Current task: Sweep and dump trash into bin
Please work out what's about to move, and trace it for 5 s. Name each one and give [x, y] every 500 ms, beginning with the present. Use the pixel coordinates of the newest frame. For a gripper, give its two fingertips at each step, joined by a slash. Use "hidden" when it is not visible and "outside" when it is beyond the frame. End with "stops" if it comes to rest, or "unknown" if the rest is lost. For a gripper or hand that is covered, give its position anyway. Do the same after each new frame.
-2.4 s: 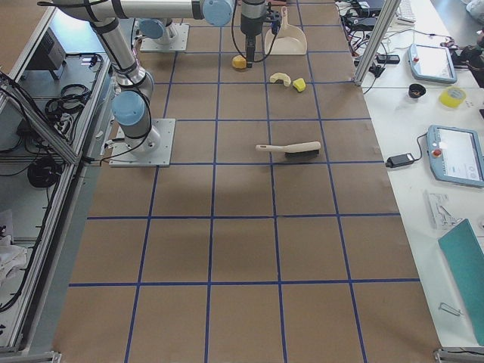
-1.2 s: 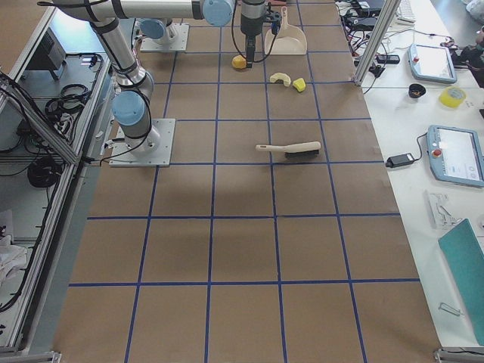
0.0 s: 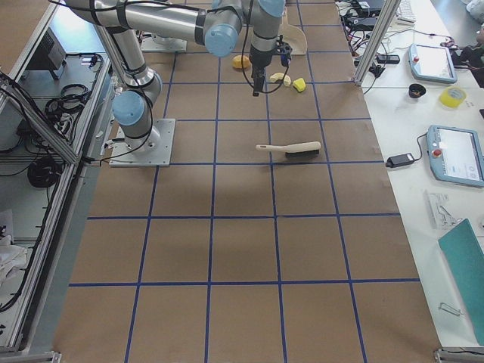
robot's left gripper: outside outside outside outside/[294, 0] [281, 7]/[296, 9] [281, 9]/[295, 10] [274, 14]/[288, 15] [275, 17]/[287, 18] [280, 17]/[285, 17] [284, 16]/[289, 16] [286, 15]/[292, 15]
robot's right gripper: [255, 79]/[256, 96] [271, 108]/[273, 126] [276, 124]/[280, 141] [275, 134]/[280, 151] [270, 138]/[274, 154] [267, 139]/[271, 154] [264, 142]/[267, 155] [263, 144]/[266, 156] [263, 145]/[266, 156] stops

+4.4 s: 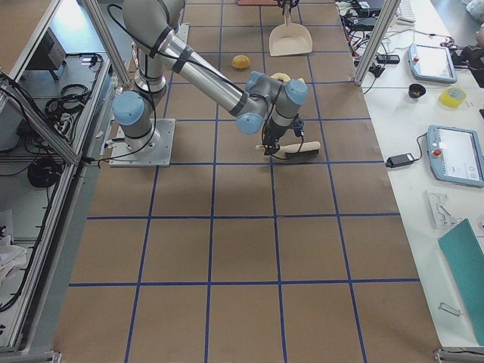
beige hand brush with black bristles: [292, 149] [292, 148] [293, 140] [298, 117] [295, 104] [287, 96] [281, 88] [279, 83] [277, 77] [275, 72] [273, 68]
beige dustpan: [290, 38] [292, 38] [295, 39] [300, 43] [296, 47] [289, 52] [284, 57] [288, 58] [291, 59] [291, 61] [290, 64]
yellow sponge piece: [299, 85] [299, 85] [299, 85] [299, 85] [299, 84] [299, 84] [299, 82] [297, 78] [296, 74] [294, 72] [292, 71]
robot's left gripper: [283, 16]/[289, 16] [286, 15]/[292, 15] [287, 12]/[292, 13] [290, 14]/[296, 14] [289, 19]/[295, 19] [281, 26]/[286, 27] [280, 29]/[286, 30] [287, 29]/[293, 29] [285, 34]/[291, 34] [284, 35]/[290, 36] [283, 41]/[289, 42]
robot's right gripper: [264, 146]/[266, 156] [265, 149]/[266, 153] [268, 146]/[269, 151] [274, 124]/[275, 128] [268, 98]/[268, 102] [260, 91]/[260, 95] [255, 84]/[255, 88] [254, 80]/[253, 84] [253, 76]/[252, 79] [252, 68]/[252, 71] [250, 64]/[249, 67]

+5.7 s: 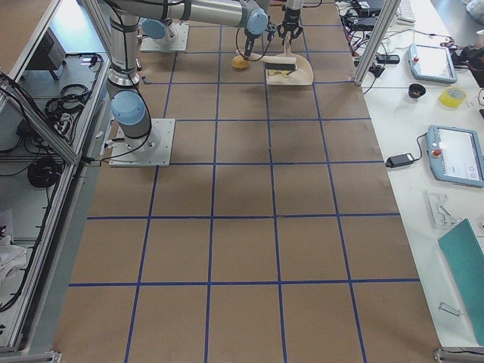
beige hand brush with black bristles: [271, 61] [271, 62] [272, 63] [273, 65] [274, 67] [275, 70] [276, 72] stops
beige dustpan: [289, 67] [290, 65] [292, 63] [292, 62] [292, 61] [293, 60] [296, 56] [298, 51] [299, 48] [300, 47] [300, 44]
pale yellow curved peel: [278, 71] [280, 68] [282, 65] [282, 64] [283, 63] [284, 61] [286, 57] [288, 53] [289, 51] stops
yellow sponge piece: [290, 70] [292, 69] [294, 68] [295, 67] [296, 66] [297, 65] [299, 61] [299, 57] [298, 55] [298, 53] [297, 49]
robot's left gripper: [283, 45]/[289, 46] [285, 44]/[290, 44] [286, 43]/[292, 44] [286, 43]/[292, 44] [286, 42]/[292, 42] [287, 40]/[293, 40] [288, 39]/[294, 39] [290, 33]/[296, 33] stops
robot's right gripper: [246, 57]/[246, 60] [245, 56]/[244, 59] [245, 57]/[245, 60] [248, 64]/[248, 67] [248, 68]/[248, 70] [250, 71]/[250, 74] [253, 73]/[253, 76] [253, 75]/[254, 78] stops

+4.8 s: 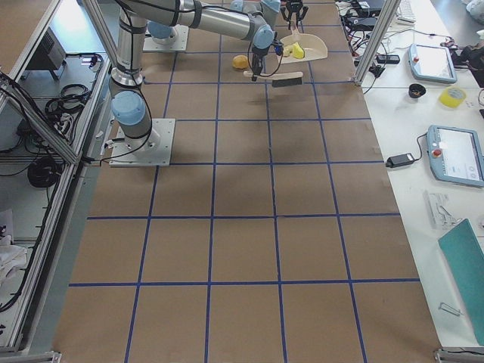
beige hand brush with black bristles: [277, 77] [275, 72] [273, 68] [262, 64] [248, 62] [238, 61] [237, 64] [235, 68] [233, 69] [233, 65] [234, 59]
beige dustpan: [301, 46] [298, 39] [296, 31] [280, 30] [261, 32] [248, 33] [249, 35] [251, 37] [247, 42] [246, 45] [247, 48]
pale yellow curved peel: [289, 50] [286, 42] [284, 34] [269, 33] [251, 33] [238, 34] [240, 36] [242, 38] [238, 42] [237, 45] [238, 48]
yellow sponge piece: [298, 51] [295, 43] [292, 34] [278, 33] [259, 35] [247, 36] [248, 39] [249, 41] [245, 45] [244, 48] [246, 50]
robot's left gripper: [290, 31]/[296, 31] [292, 29]/[298, 29] [287, 21]/[293, 21] [276, 8]/[282, 9] [257, 10]/[262, 11] [246, 12]/[251, 13] [246, 15]/[252, 15] [247, 14]/[252, 14] [241, 20]/[247, 20] [241, 23]/[247, 23] [243, 25]/[248, 25]
robot's right gripper: [253, 79]/[253, 81] [252, 78]/[252, 81] [250, 70]/[250, 73] [239, 58]/[238, 61] [223, 53]/[223, 56] [214, 55]/[213, 58] [212, 60]/[211, 62] [211, 62]/[210, 64] [209, 61]/[207, 64] [209, 59]/[207, 62] [211, 54]/[210, 57]

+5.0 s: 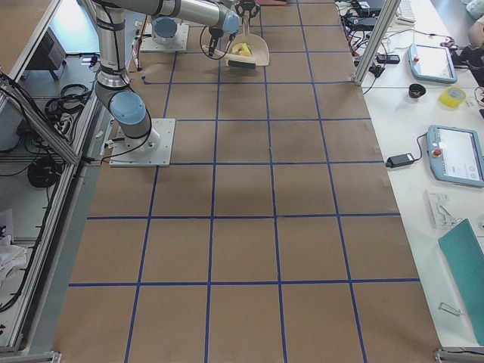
beige hand brush with black bristles: [234, 59] [234, 54] [237, 51] [243, 54] [251, 59] [263, 71] [278, 88] [292, 106] [296, 122] [297, 136] [294, 146]
beige dustpan: [247, 48] [250, 49] [255, 52] [262, 48] [269, 42] [279, 31] [292, 16] [304, 2] hidden hidden hidden
orange bread roll: [244, 55] [248, 51] [257, 51] [265, 48] [272, 44] [281, 33] [293, 17] [304, 2] hidden hidden hidden
pale yellow curved peel: [238, 48] [243, 47] [251, 48] [258, 46] [263, 43] [271, 32] [282, 16] [292, 2] hidden hidden hidden
yellow sponge piece: [246, 50] [255, 50] [264, 49] [271, 45] [277, 39] hidden hidden hidden hidden hidden hidden
robot's left gripper: [243, 25]/[248, 25] [248, 26]/[253, 26] [254, 28]/[260, 28] [255, 30]/[260, 30] [261, 23]/[267, 23] [272, 9]/[278, 9] outside outside outside outside outside
robot's right gripper: [211, 54]/[210, 57] [212, 47]/[211, 50] [215, 44]/[214, 47] [220, 44]/[219, 47] [226, 55]/[225, 58] [239, 67]/[238, 70] [252, 86]/[252, 90] [263, 102]/[264, 106] [271, 122]/[271, 126] [271, 137]/[272, 142] [266, 147]/[267, 152]

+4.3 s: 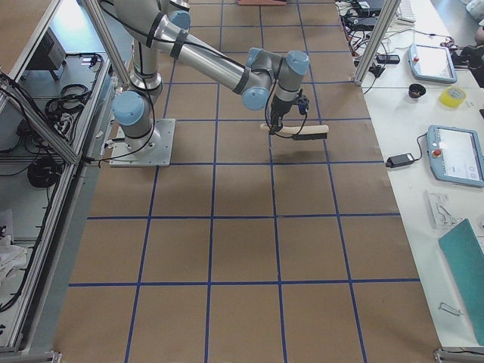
beige hand brush with black bristles: [299, 132] [295, 142] [292, 148] stops
robot's right gripper: [270, 130]/[271, 134] [269, 146]/[269, 150] [265, 147]/[265, 151] [263, 147]/[264, 151] [264, 147]/[264, 152] [266, 147]/[266, 153] [268, 142]/[269, 155] [277, 127]/[279, 143] [278, 103]/[281, 119] [272, 82]/[276, 97] [264, 63]/[267, 77]

